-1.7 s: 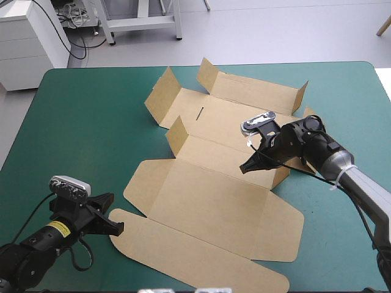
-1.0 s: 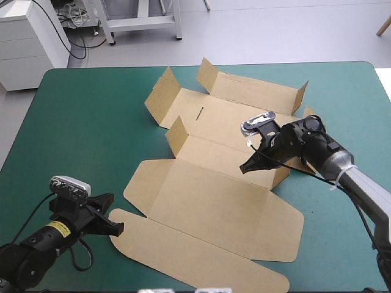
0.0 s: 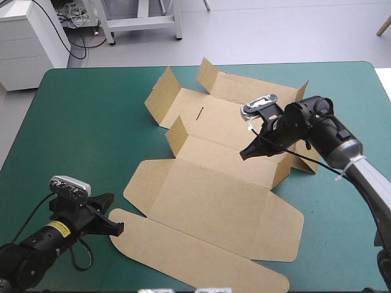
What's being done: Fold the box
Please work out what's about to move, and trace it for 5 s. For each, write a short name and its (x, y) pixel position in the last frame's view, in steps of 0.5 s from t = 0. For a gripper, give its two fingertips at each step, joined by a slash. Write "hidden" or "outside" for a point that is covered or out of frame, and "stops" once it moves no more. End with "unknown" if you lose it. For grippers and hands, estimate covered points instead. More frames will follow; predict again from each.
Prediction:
right gripper: (258, 153)/(261, 151) (272, 141)/(276, 139) (286, 129)/(290, 127) (277, 129)/(299, 120) (275, 130)/(301, 120) (284, 145)/(309, 138) (293, 160)/(317, 157) (302, 175)/(326, 175) (286, 160)/(311, 164) (278, 157)/(303, 164) (274, 162)/(296, 168)

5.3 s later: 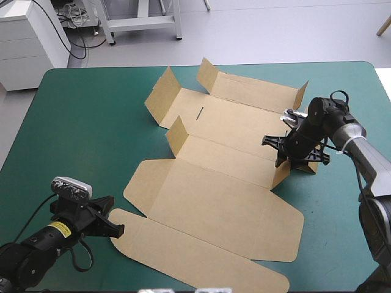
brown cardboard box: (215, 179) (220, 182) (230, 181) (213, 174) (193, 192) (185, 211) (185, 213) stops
left gripper: (109, 197)/(113, 199) (109, 197)/(113, 198) (109, 196)/(113, 198) (109, 196)/(113, 198) (109, 196)/(113, 198) (109, 196)/(113, 198) (109, 196)/(113, 198) (109, 197)/(113, 198) (109, 200)/(113, 202) (111, 201)/(115, 203) (114, 175)/(119, 177)
right gripper: (277, 166)/(293, 169) (284, 168)/(287, 168) (288, 155)/(291, 155) (252, 133)/(255, 132) (210, 137)/(212, 135) (190, 148)/(191, 146) (188, 150)/(188, 148) (185, 152)/(186, 150) (252, 108)/(260, 99) (304, 149)/(309, 146) (318, 188)/(322, 187)

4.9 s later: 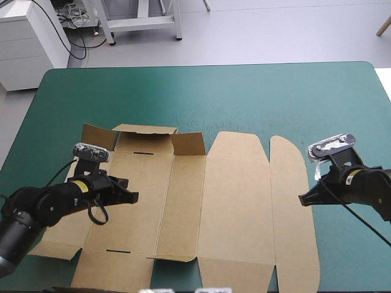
left gripper: (123, 179)/(128, 181) (67, 151)/(68, 155) (40, 167)/(41, 172) (39, 172)/(42, 183) (50, 180)/(42, 188) (63, 198)/(53, 203) (69, 208)/(58, 211) (76, 209)/(65, 212) (84, 208)/(73, 212) (94, 208)/(83, 212) (97, 216)/(85, 219)

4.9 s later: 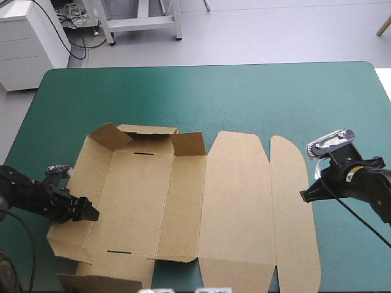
brown cardboard box: (186, 215) (187, 215) (187, 215) (187, 214) (187, 205) (198, 193) (216, 187) (229, 183) (233, 183) (237, 183) (239, 183)
left gripper: (98, 216)/(85, 220) (91, 216)/(87, 217) (89, 216)/(86, 217) (87, 214)/(85, 214) (88, 193)/(86, 193) (116, 156)/(114, 155) (165, 128)/(164, 126) (192, 124)/(191, 122) (199, 125)/(199, 123) (206, 127)/(206, 124) (208, 127)/(208, 125)
right gripper: (318, 185)/(323, 183) (318, 185)/(323, 183) (318, 185)/(323, 183) (318, 185)/(323, 183) (318, 185)/(323, 183) (318, 185)/(323, 183) (318, 185)/(323, 183) (318, 184)/(323, 182) (316, 182)/(324, 179) (314, 180)/(324, 176) (314, 162)/(327, 158)

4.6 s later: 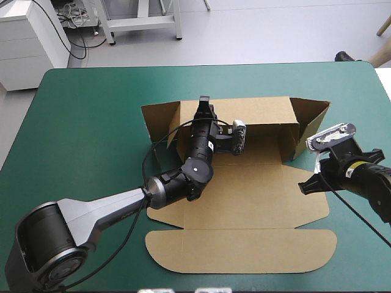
brown cardboard box: (238, 183) (239, 183) (240, 184) (241, 184) (241, 184) (241, 184) (241, 186) (237, 190) (235, 189) stops
right gripper: (314, 179)/(324, 175) (315, 156)/(328, 152) (315, 133)/(332, 129) (316, 110)/(335, 106) (322, 85)/(341, 84) (308, 94)/(318, 96) (306, 102)/(314, 104) (309, 112)/(319, 115) (314, 121)/(325, 125) (302, 143)/(316, 151) (290, 159)/(306, 170)

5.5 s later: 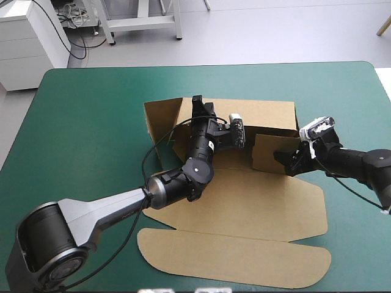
brown cardboard box: (233, 190) (232, 192) (234, 192) (237, 192) (238, 191) (236, 190) (237, 195) (238, 200) (234, 198) (230, 192) (229, 187)
left gripper: (206, 125)/(206, 123) (207, 126)/(207, 123) (207, 126)/(207, 124) (207, 126)/(207, 124) (206, 126)/(206, 123) (204, 126)/(203, 119) (221, 143)/(223, 123) (239, 161)/(244, 127) (163, 127)/(182, 116) (70, 89)/(103, 103) (40, 94)/(71, 101)
right gripper: (274, 155)/(288, 168) (279, 142)/(297, 141) (281, 140)/(299, 138) (284, 139)/(300, 136) (284, 138)/(297, 134) (282, 135)/(286, 134) (277, 134)/(281, 132) (273, 132)/(277, 131) (271, 132)/(275, 131) (269, 129)/(272, 128) (263, 121)/(266, 121)

